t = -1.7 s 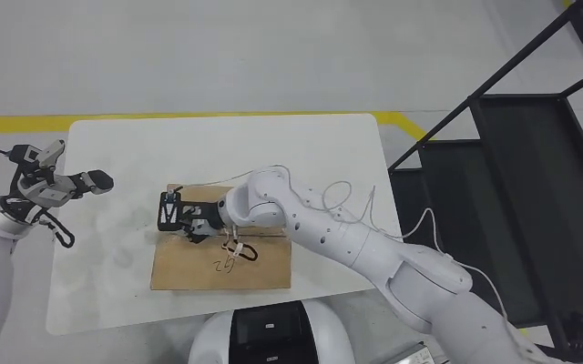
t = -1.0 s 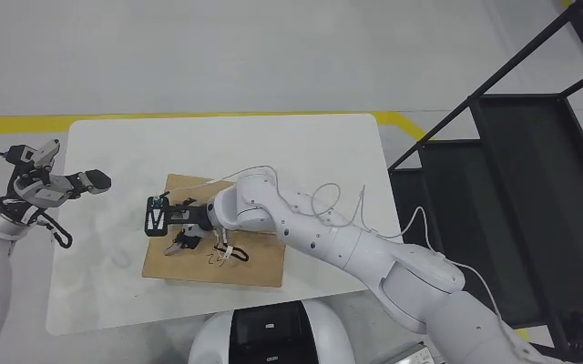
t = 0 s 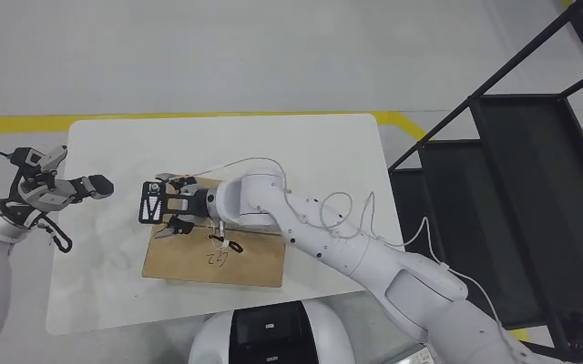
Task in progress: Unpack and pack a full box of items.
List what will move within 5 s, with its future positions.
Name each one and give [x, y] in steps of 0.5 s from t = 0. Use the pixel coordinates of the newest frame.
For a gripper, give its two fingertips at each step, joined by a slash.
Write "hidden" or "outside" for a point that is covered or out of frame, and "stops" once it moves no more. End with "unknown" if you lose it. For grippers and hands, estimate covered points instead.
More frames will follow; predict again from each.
taped cardboard box: [220, 233] [217, 233] [213, 232] [210, 232] [206, 232] [203, 232] [201, 232] [195, 231] stops
robot's left gripper: [113, 179]/[59, 147] [114, 175]/[62, 142] [112, 174]/[59, 141] [110, 174]/[55, 140] [108, 174]/[53, 141] [109, 175]/[53, 141] [108, 176]/[52, 143] [108, 177]/[50, 144] [107, 176]/[49, 143] [95, 172]/[33, 139] [96, 193]/[44, 158]
robot's right gripper: [157, 240]/[165, 175] [171, 238]/[182, 188] [170, 217]/[170, 217] [165, 229]/[165, 228] [158, 228]/[158, 227] [157, 223]/[157, 222] [155, 232]/[155, 219] [154, 255]/[150, 200] [155, 262]/[146, 199] [148, 252]/[143, 185] [181, 257]/[186, 192]

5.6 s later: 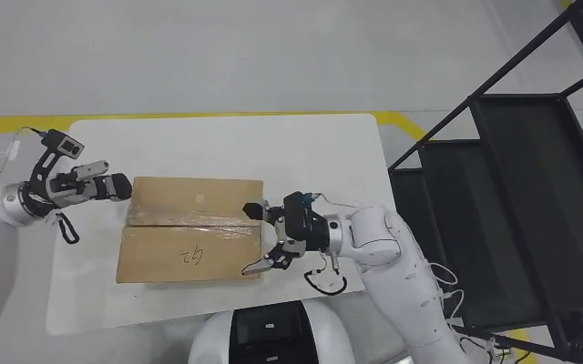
robot's left gripper: [135, 184]/[102, 165] [161, 206]/[140, 183] [161, 179]/[154, 174] [147, 185]/[162, 211] [142, 176]/[162, 201] [143, 179]/[161, 228] [155, 196]/[164, 249] [130, 189]/[138, 228] [127, 200]/[139, 215] [136, 205]/[143, 210] [137, 214]/[137, 214]

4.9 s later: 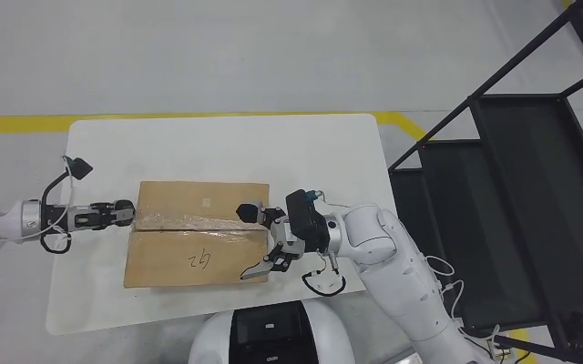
robot's left gripper: [137, 214]/[137, 214] [142, 215]/[142, 215] [136, 211]/[136, 211] [126, 221]/[126, 221] [121, 227]/[121, 227] [123, 232]/[123, 232] [109, 210]/[109, 210] [136, 202]/[118, 208] stops
robot's right gripper: [243, 281]/[239, 207] [243, 281]/[239, 207] [243, 281]/[239, 207] [243, 281]/[239, 207] [243, 281]/[239, 207] [243, 281]/[239, 207] [243, 281]/[239, 207] [243, 281]/[239, 207] [243, 281]/[239, 207] [243, 281]/[239, 207] [282, 250]/[298, 183]

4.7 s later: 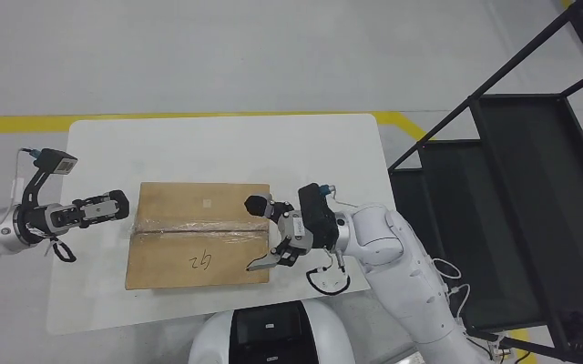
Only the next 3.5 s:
robot's left gripper: [133, 201]/[114, 208] [149, 207]/[131, 220] [176, 225]/[167, 230] [175, 224]/[174, 221] [158, 223]/[155, 221] [116, 208]/[99, 201] [112, 207]/[81, 201] [116, 198]/[79, 194]
robot's right gripper: [249, 272]/[247, 199] [290, 254]/[307, 190] [290, 260]/[303, 195] [283, 264]/[293, 200] [270, 274]/[276, 206] [202, 285]/[209, 230] [175, 257]/[199, 226] [196, 244]/[207, 202]

